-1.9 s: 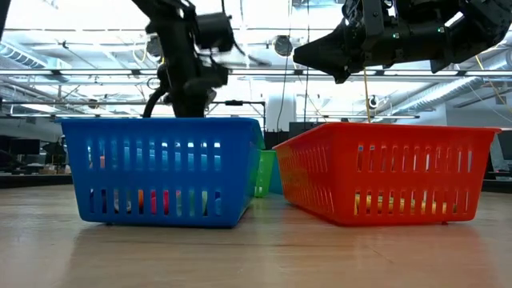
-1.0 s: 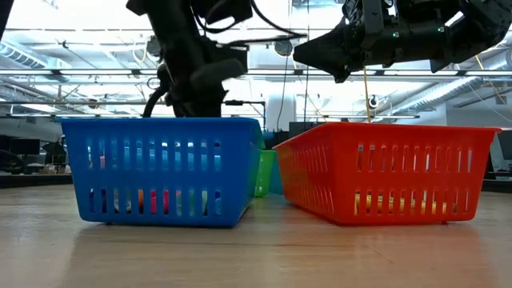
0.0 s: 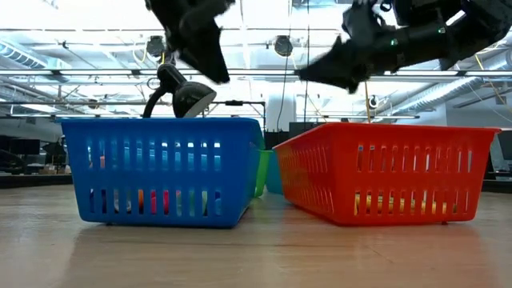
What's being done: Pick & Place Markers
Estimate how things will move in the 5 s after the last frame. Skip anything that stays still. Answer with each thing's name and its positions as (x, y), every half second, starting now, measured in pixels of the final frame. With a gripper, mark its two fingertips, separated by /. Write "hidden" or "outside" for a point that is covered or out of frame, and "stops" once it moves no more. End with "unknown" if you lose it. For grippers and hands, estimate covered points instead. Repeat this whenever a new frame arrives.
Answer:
robot's left gripper: (221, 84)/(227, 83) (217, 32)/(212, 24) (201, 40)/(196, 30) (201, 39)/(196, 29) (201, 39)/(196, 29) (201, 41)/(196, 30) stops
robot's right gripper: (298, 71)/(299, 75) (354, 138)/(364, 136) (396, 178)/(409, 175) (387, 164)/(400, 161) (399, 166)/(410, 162) (410, 180)/(421, 175) (407, 183)/(419, 181) (407, 164)/(407, 163) (429, 175)/(429, 175) (421, 182)/(421, 182) (369, 154)/(375, 154)

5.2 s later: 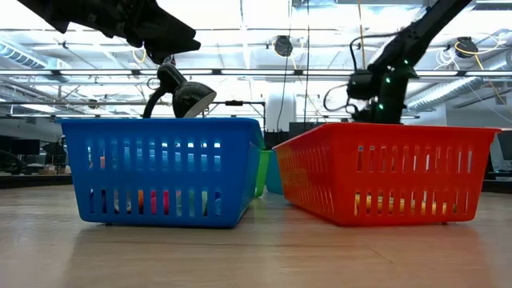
light green highlighter marker: hidden hidden hidden hidden (281, 55) (266, 39) (260, 19) (255, 14) (249, 21) (224, 37) hidden
robot's left gripper: (200, 44)/(195, 33) (200, 44)/(195, 34) (199, 45)/(194, 35) (201, 49)/(199, 41) (232, 38)/(233, 28) (253, 31)/(253, 19) (253, 27)/(253, 13) (264, 28)/(265, 15) (276, 17)/(276, 15) (238, 78)/(238, 76) (247, 132)/(248, 129)
robot's right gripper: (371, 160)/(382, 160) (376, 189)/(389, 187) (389, 206)/(390, 205) (323, 135)/(323, 135) (272, 44)/(272, 45) (260, 35)/(260, 36) (254, 7)/(254, 8) outside/(249, 1) (249, 4)/(249, 6) (265, 19)/(266, 27) (269, 17)/(269, 24)

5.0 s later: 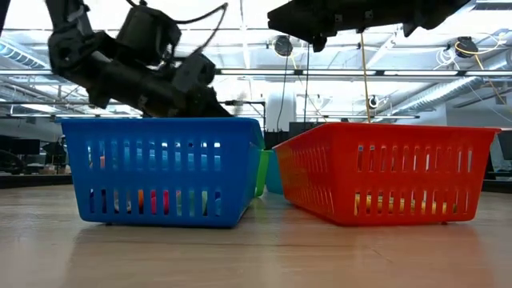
light green highlighter marker: hidden hidden hidden hidden (38, 188) (25, 186) (19, 186) (22, 186) (27, 186) (29, 186) (88, 158)
green plastic basket: (223, 173) (225, 173) (195, 155) (198, 150) (227, 162) (250, 173) stops
robot's left gripper: (247, 132)/(248, 129) (226, 125)/(225, 120) (196, 149)/(196, 149) (203, 138)/(203, 138) (215, 110)/(215, 110) (150, 152)/(150, 152) (66, 160)/(74, 163) (31, 178)/(52, 182) (19, 189)/(32, 193) (40, 195)/(42, 195) (107, 165)/(109, 165)
robot's right gripper: (269, 17)/(269, 24) (270, 23)/(271, 30) (270, 22)/(271, 29) (270, 21)/(271, 28) (270, 20)/(271, 27) (270, 20)/(271, 27) (271, 25)/(271, 31) (272, 36)/(273, 41) stops

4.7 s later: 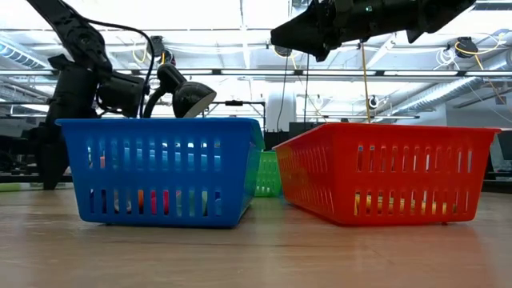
light green highlighter marker: (30, 186) (126, 140) (222, 93) hidden hidden hidden hidden hidden hidden hidden hidden
robot's left gripper: (47, 193)/(48, 193) (153, 139)/(155, 139) (228, 88)/(228, 86) (245, 121)/(248, 116) (216, 111)/(219, 102) (170, 161)/(178, 159) (178, 183)/(186, 183) (158, 202)/(164, 205) (149, 197)/(150, 198) (142, 143)/(143, 142) (219, 114)/(220, 113)
robot's right gripper: (272, 35)/(273, 41) (278, 22)/(278, 28) (287, 17)/(287, 24) (288, 18)/(287, 25) stops

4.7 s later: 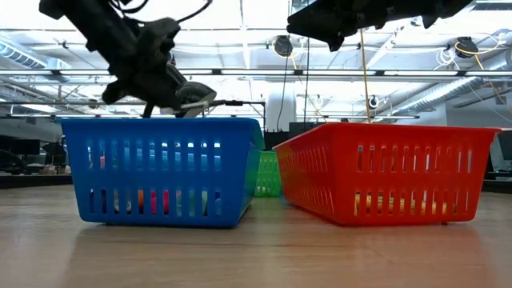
robot's left gripper: (176, 112)/(177, 110) (232, 128)/(233, 127) (228, 151)/(231, 148) (224, 156)/(229, 151) (235, 117)/(243, 102) outside (134, 43)/(131, 37) (131, 85)/(129, 77) (133, 82)/(128, 73) (134, 84)/(130, 76) (134, 84)/(131, 77)
robot's right gripper: (288, 22)/(288, 28) (288, 22)/(288, 29) (289, 23)/(288, 29) (289, 24)/(289, 31) (289, 24)/(289, 30) outside (348, 28)/(349, 29) (377, 50)/(377, 54) (384, 66)/(383, 71) (384, 98)/(384, 100) (387, 92)/(385, 96)

